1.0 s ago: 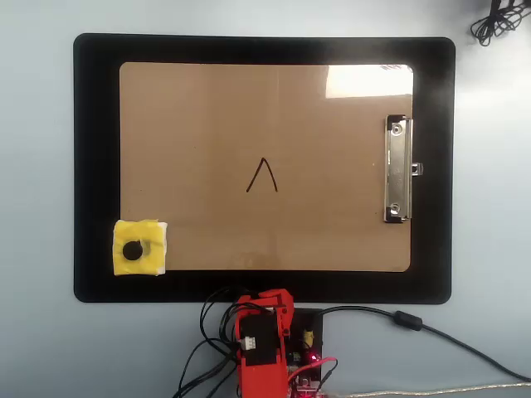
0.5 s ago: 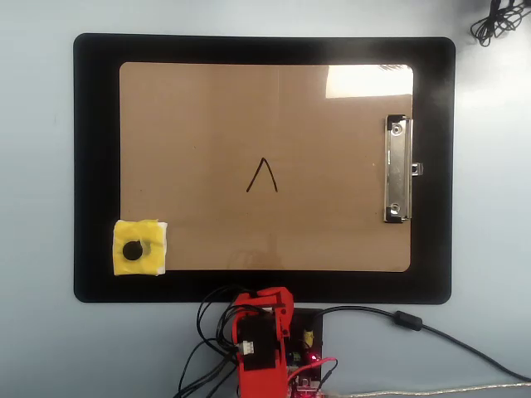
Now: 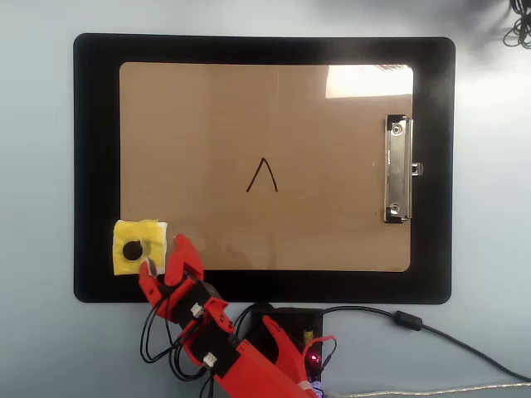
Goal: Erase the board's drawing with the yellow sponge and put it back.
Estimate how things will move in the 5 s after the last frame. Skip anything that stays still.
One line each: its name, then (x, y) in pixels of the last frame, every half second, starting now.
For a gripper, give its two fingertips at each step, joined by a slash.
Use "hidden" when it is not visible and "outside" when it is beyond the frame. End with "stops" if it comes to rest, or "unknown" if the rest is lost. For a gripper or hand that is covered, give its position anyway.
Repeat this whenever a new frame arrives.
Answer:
yellow sponge with black knob: (139, 247) (140, 247) (141, 248) (188, 234) (245, 211) (270, 168) (267, 152) (262, 161) (258, 165) (253, 169) (259, 184)
red robot gripper: (147, 260)/(177, 236) (118, 257)/(142, 231) (120, 247)/(137, 230) (171, 223)/(190, 214) (235, 194)/(253, 192) (264, 147)/(280, 147) (260, 130)/(276, 130) (255, 139)/(270, 138) (250, 143)/(265, 142) (245, 147)/(260, 146) (251, 162)/(266, 162)

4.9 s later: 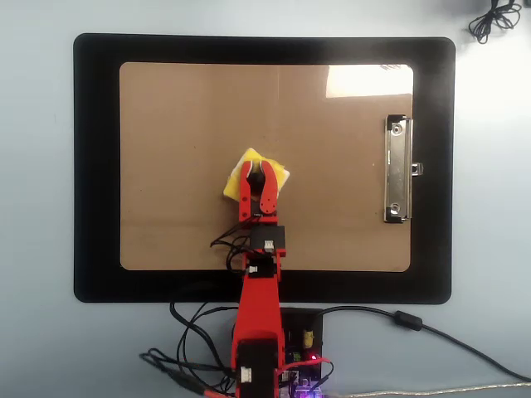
yellow sponge with black knob: (256, 182) (268, 190) (286, 216) (290, 173) (266, 145) (203, 205) (143, 227) stops
red robot gripper: (248, 161)/(263, 161) (262, 167)/(277, 168) (284, 194)/(299, 197) (287, 151)/(301, 154) (259, 124)/(275, 124) (190, 182)/(207, 178) (122, 211)/(138, 202) (174, 228)/(189, 221) (226, 246)/(241, 240) (255, 290)/(267, 287) (260, 313)/(271, 312)

